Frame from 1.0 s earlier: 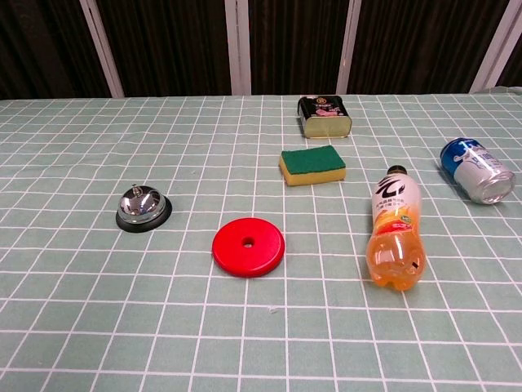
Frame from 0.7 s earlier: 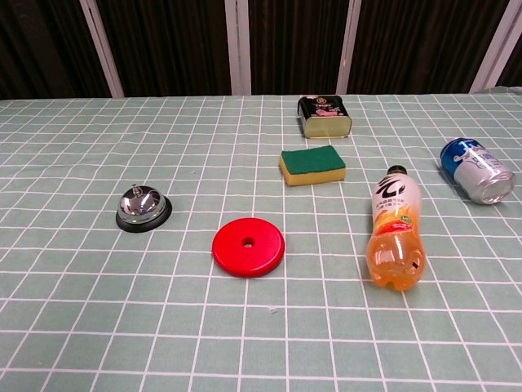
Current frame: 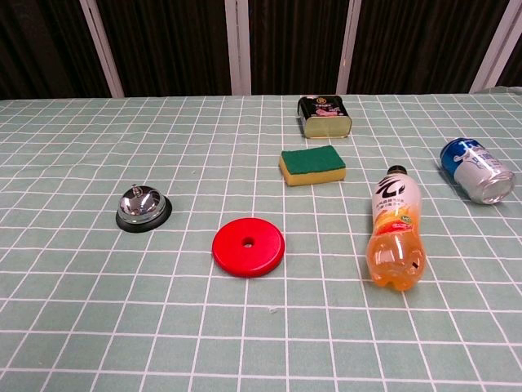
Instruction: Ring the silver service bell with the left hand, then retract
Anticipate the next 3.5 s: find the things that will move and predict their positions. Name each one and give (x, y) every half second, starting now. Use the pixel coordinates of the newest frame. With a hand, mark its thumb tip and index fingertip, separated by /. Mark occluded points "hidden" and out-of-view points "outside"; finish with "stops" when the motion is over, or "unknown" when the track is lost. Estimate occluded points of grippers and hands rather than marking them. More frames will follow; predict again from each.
left robot hand: outside outside (91, 197)/(145, 157) (112, 207)/(160, 170) (102, 222)/(149, 184) (101, 226)/(148, 187) outside outside

